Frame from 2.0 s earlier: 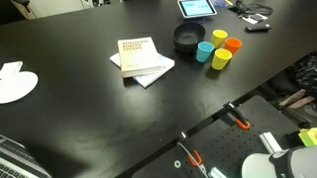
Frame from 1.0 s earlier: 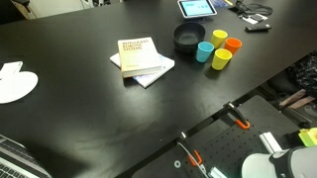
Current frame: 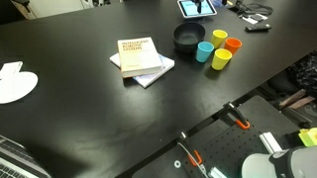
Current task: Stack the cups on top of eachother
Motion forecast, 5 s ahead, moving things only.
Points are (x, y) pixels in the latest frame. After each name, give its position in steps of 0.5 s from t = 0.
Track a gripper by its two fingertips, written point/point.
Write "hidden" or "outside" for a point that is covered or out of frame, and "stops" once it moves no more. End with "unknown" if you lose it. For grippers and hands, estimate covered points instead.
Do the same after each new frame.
blue plastic cup: (205, 52) (205, 52) (205, 52) (205, 52) (205, 52) (205, 51) (205, 50) (204, 50) (203, 42) (212, 27) (217, 25)
gripper: (223, 4)/(201, 12) (230, 24)/(211, 31) (224, 34)/(207, 40) (221, 41)/(205, 46) (217, 46)/(204, 49) (212, 48)/(209, 49) (212, 47)/(211, 47) (212, 47)/(211, 47) (210, 42)/(208, 42) (224, 20)/(222, 20) (232, 19)/(230, 19)

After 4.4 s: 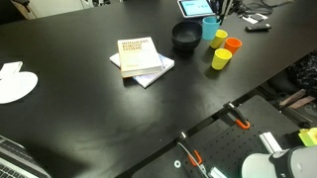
blue plastic cup: (211, 28) (216, 25) (221, 23) (222, 25) (221, 30) (220, 35) stops
gripper: (220, 25)/(218, 25) (231, 17)/(229, 17) (232, 20)/(231, 20) (233, 21)/(231, 21) (231, 25)/(230, 25) (235, 22)/(226, 22) (242, 16)/(224, 16) (243, 17)/(222, 16) (231, 33)/(210, 32) (229, 41)/(208, 39) (225, 44)/(205, 42)

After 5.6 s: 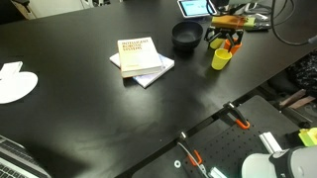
yellow plastic cup: (221, 59) (221, 59) (222, 59) (224, 61) (226, 61) (226, 51) (227, 25) (225, 19) (225, 22) (222, 32) (221, 33)
gripper: (228, 51)/(209, 49) (228, 54)/(210, 52) (226, 57)/(211, 55) (219, 59)/(215, 59) (218, 60)/(217, 60) (219, 50)/(218, 49) (220, 23)/(219, 23) (218, 17)/(217, 17) (219, 21)/(218, 21) (223, 23)/(217, 23) (233, 24)/(217, 24)

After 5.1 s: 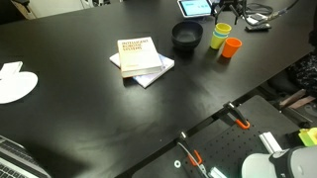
yellow plastic cup: (221, 33) (219, 32) (217, 32) (215, 32) (215, 33) (220, 34) (223, 35) stops
gripper: (235, 24)/(218, 24) (239, 31)/(220, 30) (230, 35)/(214, 33) (231, 32)/(215, 31) (235, 30)/(219, 29) (239, 33)/(223, 32) (238, 32)/(222, 32) (249, 22)/(230, 23) (256, 33)/(236, 33) (253, 42)/(234, 42) (252, 46)/(233, 45)

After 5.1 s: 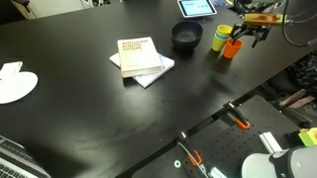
orange plastic cup: (233, 48) (233, 48) (234, 48) (236, 46) (244, 32) (241, 18) (234, 14) (229, 18) (227, 24) (226, 28) (225, 31)
gripper: (252, 47)/(233, 45) (247, 51)/(236, 50) (241, 52)/(239, 52) (243, 47)/(242, 47) (254, 32)/(253, 32) (251, 16)/(250, 15) (241, 14)/(240, 13) (238, 18)/(236, 18) (235, 25)/(233, 25) (233, 29)/(231, 28) (238, 30)/(225, 27)

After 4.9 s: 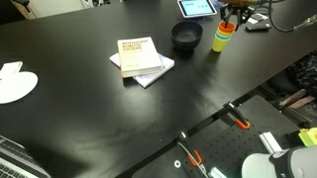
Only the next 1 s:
gripper: (236, 30)/(226, 28) (241, 24)/(223, 21) (235, 22)/(216, 17)

